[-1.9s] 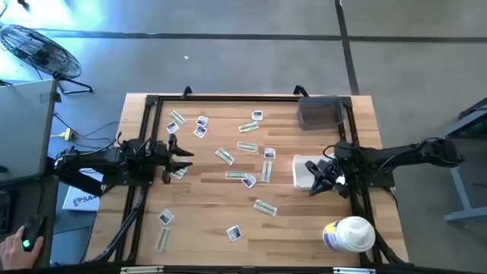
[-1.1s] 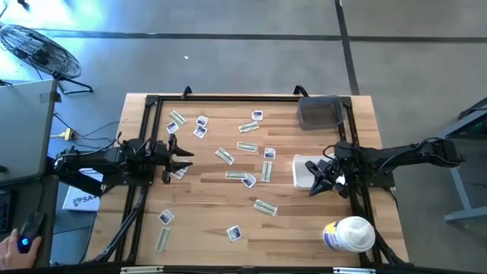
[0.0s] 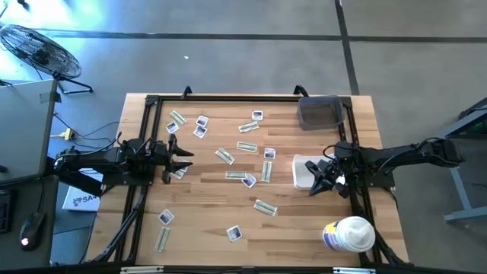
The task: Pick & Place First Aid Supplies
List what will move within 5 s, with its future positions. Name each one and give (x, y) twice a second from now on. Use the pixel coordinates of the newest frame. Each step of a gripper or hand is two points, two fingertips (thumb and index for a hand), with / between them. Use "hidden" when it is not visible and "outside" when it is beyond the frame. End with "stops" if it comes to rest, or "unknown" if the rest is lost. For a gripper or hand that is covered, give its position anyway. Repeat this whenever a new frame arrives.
robot's right gripper: (310, 195)/(309, 195) (310, 195)/(309, 195) (310, 195)/(309, 195) (303, 186)/(302, 186) (305, 147)/(305, 147) (293, 138)/(293, 137) (293, 135)/(293, 135) (261, 138)/(261, 138) (254, 140)/(254, 140) (257, 146)/(257, 143) (265, 150)/(264, 147)

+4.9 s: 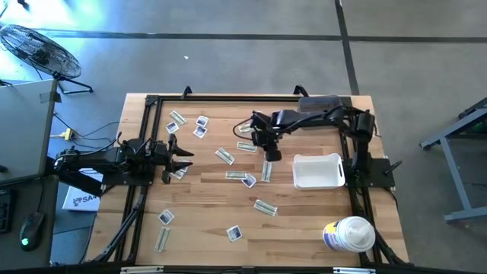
robot's right gripper: (264, 150)/(263, 146) (265, 151)/(264, 147) (265, 150)/(264, 146) (268, 148)/(267, 144) (268, 146)/(269, 142) (269, 143)/(269, 142) (288, 118)/(288, 118) (317, 110)/(317, 110) (312, 112)/(313, 112) (311, 110)/(315, 108) (277, 109)/(281, 106)

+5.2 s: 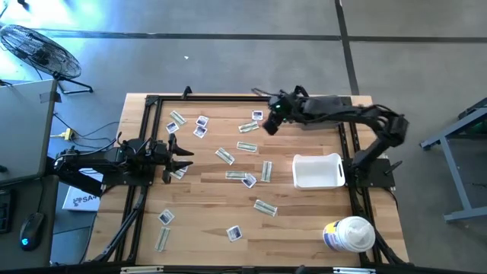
square alcohol wipe packet: (257, 115) hidden hidden hidden hidden hidden (272, 123) (272, 123) (272, 123) (270, 123) hidden
hand on the right: outside outside outside (275, 272)/(280, 264) (284, 271)/(290, 266) (292, 270)/(299, 267) (290, 272)/(298, 271) outside outside outside outside
robot's right gripper: (269, 116)/(272, 112) (249, 120)/(252, 117) (252, 121)/(254, 117) (252, 117)/(255, 113) (260, 116)/(263, 112) (271, 121)/(273, 117) (270, 125)/(272, 121) (267, 127)/(270, 123) (265, 128)/(268, 123) stops

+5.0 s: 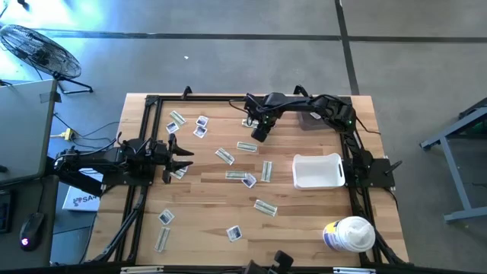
square alcohol wipe packet: hidden hidden hidden hidden hidden (268, 118) (268, 117) (270, 120) (273, 125) (275, 129) (275, 129)
hand on the right: outside outside outside (290, 272)/(296, 269) (289, 271)/(293, 262) (290, 270)/(294, 260) (293, 268)/(298, 256) (295, 268)/(300, 257) (296, 268)/(302, 260) (298, 268)/(304, 263) (296, 264)/(302, 259)
robot's right gripper: (266, 129)/(268, 127) (267, 124)/(267, 124) (268, 123)/(269, 122) (273, 128)/(274, 124) (271, 127)/(272, 123) (273, 125)/(274, 120) (272, 121)/(273, 116) (275, 125)/(277, 121) (275, 127)/(275, 122) (281, 128)/(280, 123) (279, 128)/(278, 124)

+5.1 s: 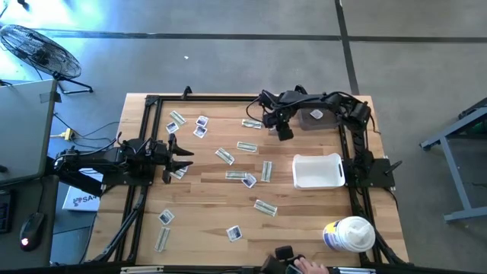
square alcohol wipe packet: (275, 129) (272, 124) (272, 123) hidden hidden hidden hidden (315, 117) stops
robot's right gripper: (280, 129)/(278, 124) (278, 130)/(278, 127) (278, 128)/(278, 127) (279, 124)/(279, 124) (302, 113)/(302, 112) (316, 119)/(316, 119) (316, 117)/(316, 117) (312, 116)/(315, 113) (288, 121)/(290, 119) (254, 166)/(255, 161) (256, 178)/(257, 173)

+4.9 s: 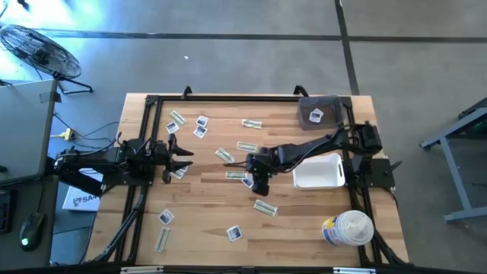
square alcohol wipe packet: (249, 180) (249, 180) (249, 180) hidden hidden hidden hidden hidden hidden (313, 119) (313, 119)
robot's right gripper: (255, 178)/(256, 173) (253, 180)/(254, 175) (254, 181)/(255, 176) (257, 177)/(258, 173) (257, 169)/(258, 169) (279, 137)/(279, 137) (309, 116)/(309, 116) (320, 116)/(320, 116) (320, 112)/(321, 112) (317, 110)/(321, 108) (278, 125)/(281, 122)

